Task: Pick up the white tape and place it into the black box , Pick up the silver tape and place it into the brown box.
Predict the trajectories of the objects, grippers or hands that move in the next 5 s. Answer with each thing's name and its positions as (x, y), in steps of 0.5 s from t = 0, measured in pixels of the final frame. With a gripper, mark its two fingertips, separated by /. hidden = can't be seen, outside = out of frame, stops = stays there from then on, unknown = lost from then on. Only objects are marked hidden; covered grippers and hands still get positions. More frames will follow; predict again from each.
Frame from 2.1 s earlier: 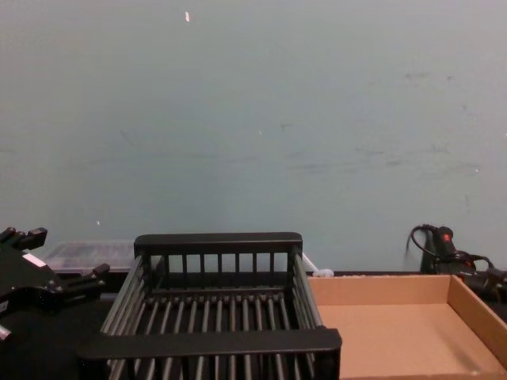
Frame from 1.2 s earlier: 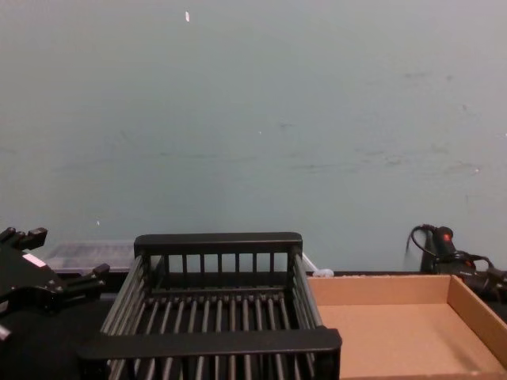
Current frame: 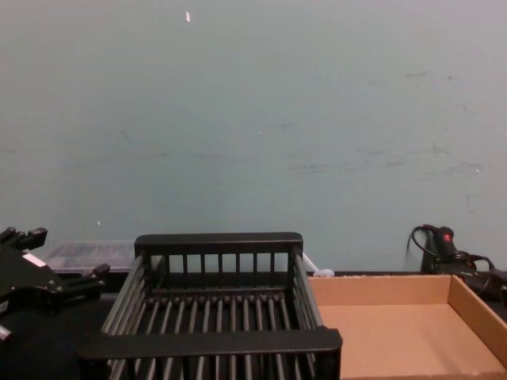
robot's right gripper: (495, 270)/outside outside outside outside outside outside outside outside outside outside outside

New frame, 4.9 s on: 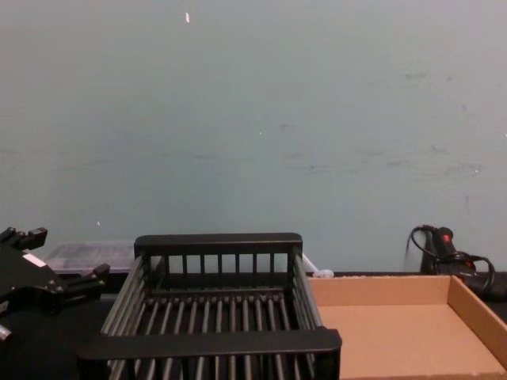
white tape roll: hidden hidden hidden hidden hidden (505, 377) (487, 341) (459, 306) (395, 278) (340, 263) (299, 252)
robot's right gripper: outside outside outside outside outside outside outside (493, 276)/(500, 275) (428, 248)/(435, 247) (369, 238)/(376, 238) (332, 229)/(338, 228)

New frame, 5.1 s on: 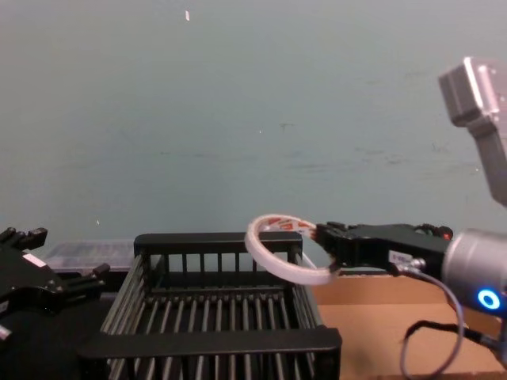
white tape roll: (292, 249) (263, 252) (256, 254) (253, 271) (256, 335) stops
robot's right gripper: (324, 227)/(330, 226) (294, 228)/(301, 227) (281, 232)/(287, 231) (280, 231)/(288, 230) (267, 233)/(297, 228) (257, 236)/(310, 226) (261, 235)/(314, 228) (276, 242)/(329, 238) (303, 264)/(358, 251) (328, 284)/(382, 266) (338, 312)/(393, 287)

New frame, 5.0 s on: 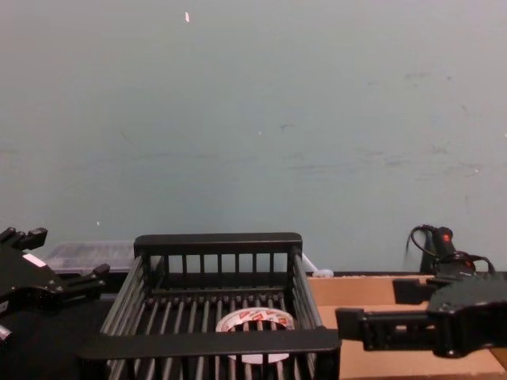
robot's right gripper: (338, 312)/(393, 287) (339, 367)/(394, 332) outside/(385, 377) outside outside outside outside outside outside outside outside

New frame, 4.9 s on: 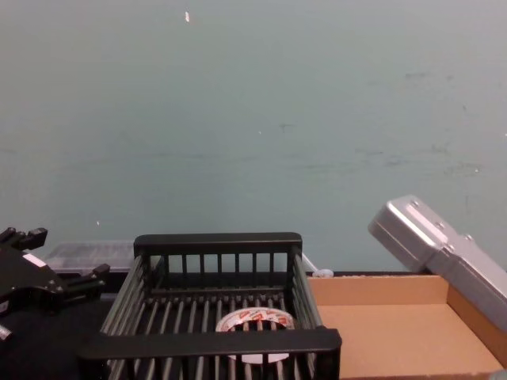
silver tape roll: hidden hidden hidden (299, 365) (319, 329) (349, 295) (379, 265) (397, 259) (397, 260) (386, 274) (383, 298)
robot's right gripper: outside outside outside (312, 347)/(323, 342) (325, 300)/(336, 297) (351, 270)/(361, 269) (392, 249)/(402, 249) (412, 244)/(422, 245) (412, 245)/(422, 246) (396, 263)/(406, 263) (397, 284)/(407, 285)

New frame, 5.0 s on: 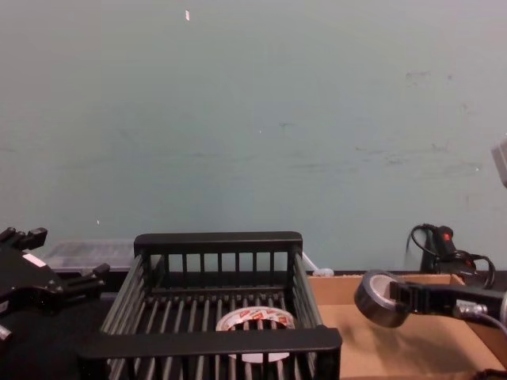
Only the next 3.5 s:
silver tape roll: (383, 298) (381, 302) (385, 332) stops
robot's right gripper: (397, 284)/(407, 285) (395, 288)/(405, 288) (383, 286)/(413, 288) (371, 286)/(424, 288) (375, 279)/(431, 279) (390, 276)/(453, 272) (405, 279)/(472, 271) (408, 287)/(475, 277)

